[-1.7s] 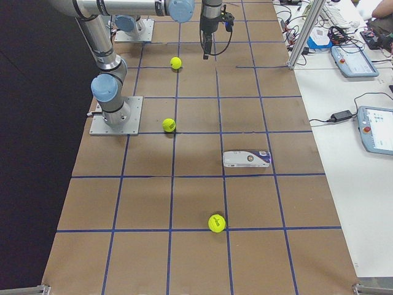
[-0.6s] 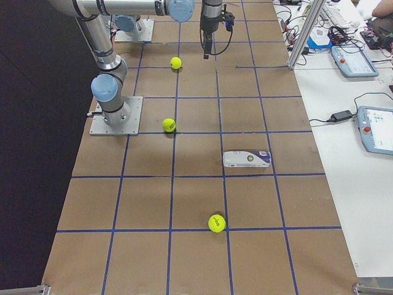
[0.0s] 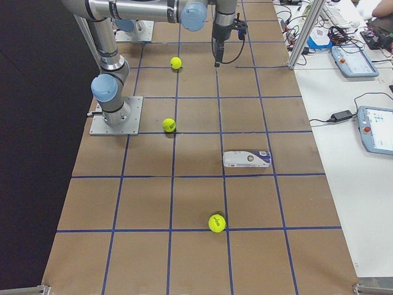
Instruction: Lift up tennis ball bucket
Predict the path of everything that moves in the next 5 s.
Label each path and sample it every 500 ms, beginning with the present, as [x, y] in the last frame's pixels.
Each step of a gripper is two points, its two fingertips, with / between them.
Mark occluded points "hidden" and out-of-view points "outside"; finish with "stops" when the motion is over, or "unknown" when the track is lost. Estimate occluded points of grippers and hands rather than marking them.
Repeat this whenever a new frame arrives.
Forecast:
white tennis ball can: [247, 159] [247, 159] [247, 159] [247, 159] [247, 159] [247, 159] [247, 160] [247, 160] [248, 151] [249, 129] [245, 107]
robot's right gripper: [217, 54]/[217, 67] [245, 94]/[244, 107] [261, 126]/[261, 141] [262, 146]/[262, 161] [259, 148]/[258, 164] [254, 149]/[253, 165] [254, 151]/[253, 166] [259, 154]/[259, 169] [261, 155]/[261, 166] [261, 133]/[264, 143] [255, 83]/[262, 90]

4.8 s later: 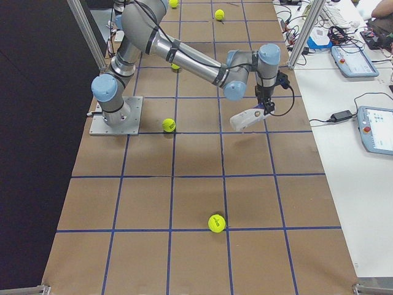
white tennis ball can: [250, 117] [241, 96] [231, 74] [222, 53] [219, 53] stops
robot's right gripper: [260, 106]/[266, 114] [245, 65]/[253, 70] [230, 46]/[239, 50] [218, 39]/[227, 39] [215, 42]/[225, 41] [216, 44]/[229, 44] [224, 46]/[238, 51] [225, 44]/[236, 54] [213, 40]/[217, 53] [204, 35]/[206, 48] [207, 42]/[207, 56]

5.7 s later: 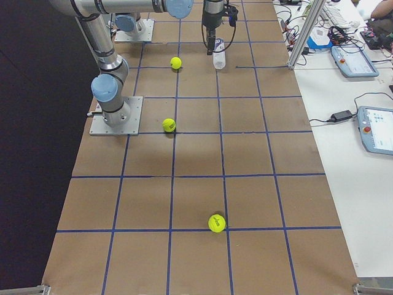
white tennis ball can: [219, 53] [219, 53] [219, 53] [219, 53] [219, 53] [219, 54] [219, 54] [219, 54] [220, 51] [221, 47] [227, 42]
robot's left gripper: outside outside outside [227, 14]/[230, 18] [230, 24]/[233, 26] [227, 35]/[231, 34] [218, 38]/[222, 36] [218, 41]/[221, 38] [220, 41]/[220, 40] [225, 30]/[225, 30] [228, 15]/[229, 15]
robot's right gripper: [209, 41]/[209, 54] [213, 38]/[215, 50] stops

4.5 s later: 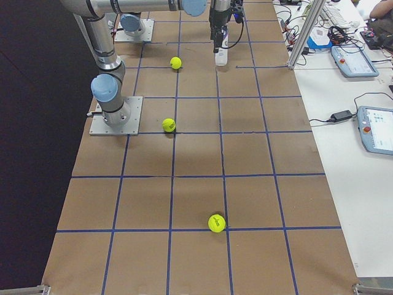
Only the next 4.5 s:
white tennis ball can: [221, 47] [226, 42] [232, 37] [235, 33] stops
robot's left gripper: [224, 31]/[225, 31] [228, 16]/[228, 16] [238, 13]/[238, 14] [236, 22]/[236, 23] [235, 25]/[235, 26] [236, 20]/[235, 23] outside/[230, 3] outside outside outside

